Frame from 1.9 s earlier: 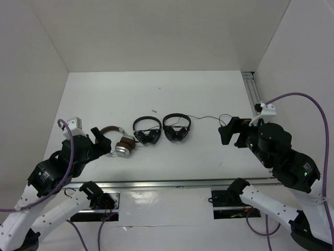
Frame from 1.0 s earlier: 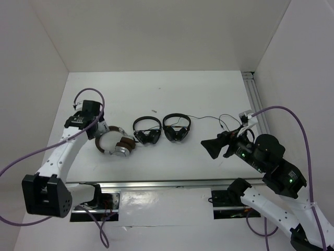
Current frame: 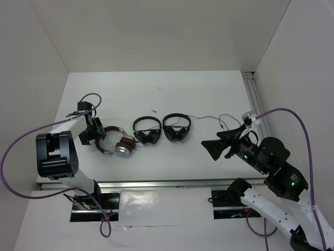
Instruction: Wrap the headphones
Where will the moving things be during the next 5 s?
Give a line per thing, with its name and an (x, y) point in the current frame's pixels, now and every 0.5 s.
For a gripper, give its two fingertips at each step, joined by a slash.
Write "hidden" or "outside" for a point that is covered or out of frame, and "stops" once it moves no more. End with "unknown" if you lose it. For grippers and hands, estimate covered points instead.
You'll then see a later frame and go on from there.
brown and silver wired headphones: (117, 142) (117, 142) (116, 134) (113, 132) (106, 98) (121, 97) (133, 104) (132, 89) (131, 87) (125, 94) (141, 125)
robot's left gripper: (89, 144)/(103, 138) (92, 142)/(103, 137) (97, 140)/(98, 139) (91, 136)/(93, 136) (75, 107)/(77, 106) (98, 86)/(100, 86) (109, 90)/(110, 91) (107, 89)/(108, 89) (106, 89)/(107, 88) (98, 96)/(100, 95) (119, 119)/(121, 119)
robot's right gripper: (201, 139)/(215, 132) (200, 139)/(215, 131) (201, 138)/(216, 130) (208, 133)/(222, 125) (191, 129)/(206, 120) (199, 109)/(215, 98) (182, 134)/(191, 117) (175, 138)/(181, 122) (161, 137)/(165, 129) (172, 127)/(172, 127) (193, 107)/(193, 107)

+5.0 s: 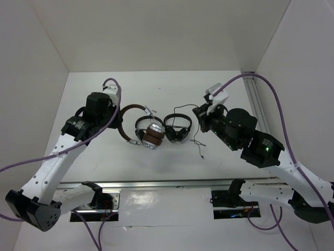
brown and silver wired headphones: (142, 128) (162, 151) (164, 169) (164, 170) (163, 171) (163, 171) (160, 169) (158, 160) (152, 138) (147, 117) (142, 110)
robot's left gripper: (120, 119)/(122, 119) (148, 133)/(149, 134) (155, 143)/(156, 145) (152, 140)/(153, 141) (152, 142)/(153, 144) (152, 145)/(153, 147) (149, 143)/(150, 145) (141, 133)/(143, 134) (130, 118)/(132, 119) (119, 112)/(121, 111) (112, 113)/(114, 111)
robot's right gripper: (192, 108)/(192, 108) (178, 123)/(178, 123) (179, 127)/(179, 127) (180, 126)/(180, 126) (175, 129)/(175, 129) (174, 133)/(174, 133) (171, 139)/(171, 139) (161, 138)/(161, 137) (159, 134)/(160, 133) (161, 146)/(161, 146) (146, 159)/(146, 159)

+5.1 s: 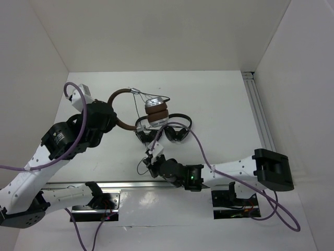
brown and silver wired headphones: (140, 109) (135, 100) (130, 108) (139, 130) (149, 139) (155, 126) (154, 124) (159, 117) (165, 128) (160, 138) (151, 147)
robot's left gripper: (112, 113)/(114, 112) (110, 110)/(112, 108) (101, 114)/(103, 113) (110, 127)/(112, 126) (127, 133)/(129, 134) (127, 127)/(129, 127) (123, 126)/(126, 126) (131, 122)/(133, 122) (135, 129)/(138, 129) (131, 132)/(133, 133) (123, 134)/(125, 135)
robot's right gripper: (144, 160)/(144, 160) (135, 170)/(135, 169) (136, 175)/(136, 175) (149, 152)/(149, 152) (166, 123)/(166, 123) (175, 98)/(175, 98) (177, 98)/(177, 98) (186, 91)/(186, 91) (177, 97)/(177, 97) (169, 103)/(169, 103) (155, 112)/(156, 110)

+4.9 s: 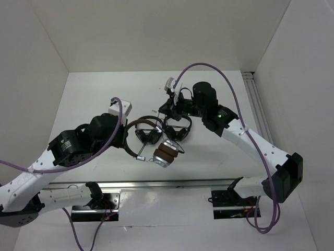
brown and silver wired headphones: (154, 145) (141, 154) (138, 150) (135, 145) (133, 139) (130, 135) (129, 132) (130, 133) (128, 128) (129, 107) (125, 104)
robot's left gripper: (126, 133)/(128, 134) (116, 136)/(118, 137) (113, 135)/(115, 135) (109, 131)/(111, 132) (101, 127)/(104, 127) (98, 125)/(100, 125) (98, 125)/(101, 125) (100, 125)/(102, 125) (97, 123)/(99, 123) (96, 104)/(98, 103) (94, 109)/(95, 108)
robot's right gripper: (159, 109)/(159, 108) (148, 120)/(149, 117) (137, 128)/(138, 125) (131, 132)/(132, 129) (126, 140)/(127, 136) (130, 148)/(135, 136) (138, 141)/(145, 130) (137, 131)/(143, 123) (144, 135)/(144, 135) (140, 163)/(140, 163) (131, 173)/(131, 173)

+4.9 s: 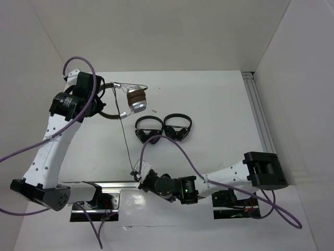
brown and silver wired headphones: (124, 100) (130, 121) (145, 148) (151, 158) (151, 158) (149, 159) (148, 149) (145, 141) (138, 138) (133, 136) (122, 117)
robot's left gripper: (95, 107)/(97, 106) (104, 123)/(106, 123) (121, 139)/(123, 139) (129, 147)/(131, 148) (128, 141)/(130, 142) (126, 140)/(127, 141) (122, 131)/(124, 132) (118, 129)/(120, 129) (110, 132)/(112, 132) (104, 142)/(106, 141) (95, 122)/(97, 121)
robot's right gripper: (131, 172)/(131, 172) (130, 165)/(130, 165) (140, 139)/(140, 139) (157, 128)/(157, 128) (162, 123)/(162, 123) (156, 129)/(158, 126) (157, 137)/(159, 132) (159, 145)/(166, 132) (173, 135)/(185, 124) (182, 129)/(195, 121) (181, 133)/(194, 125)

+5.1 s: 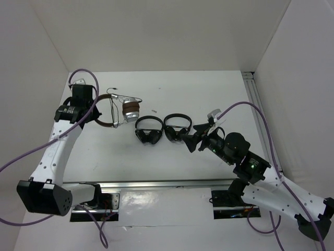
brown and silver wired headphones: (118, 110) (120, 112) (120, 119) (111, 126) (111, 125) (113, 125) (114, 126) (116, 129) (114, 133) (111, 133) (111, 133)
robot's left gripper: (93, 115)/(95, 114) (94, 111)/(96, 110) (99, 116)/(101, 116) (89, 131)/(91, 130) (90, 131)/(92, 130) (92, 129)/(93, 129) (91, 129)/(93, 128) (93, 132)/(95, 131) (90, 136)/(92, 136) (88, 142)/(92, 140) (79, 135)/(95, 126)
robot's right gripper: (180, 134)/(192, 126) (176, 140)/(187, 129) (174, 144)/(184, 132) (173, 146)/(182, 134) (172, 146)/(181, 134) (171, 143)/(180, 131) (171, 143)/(180, 131) (170, 143)/(179, 131) (169, 143)/(179, 131) stops

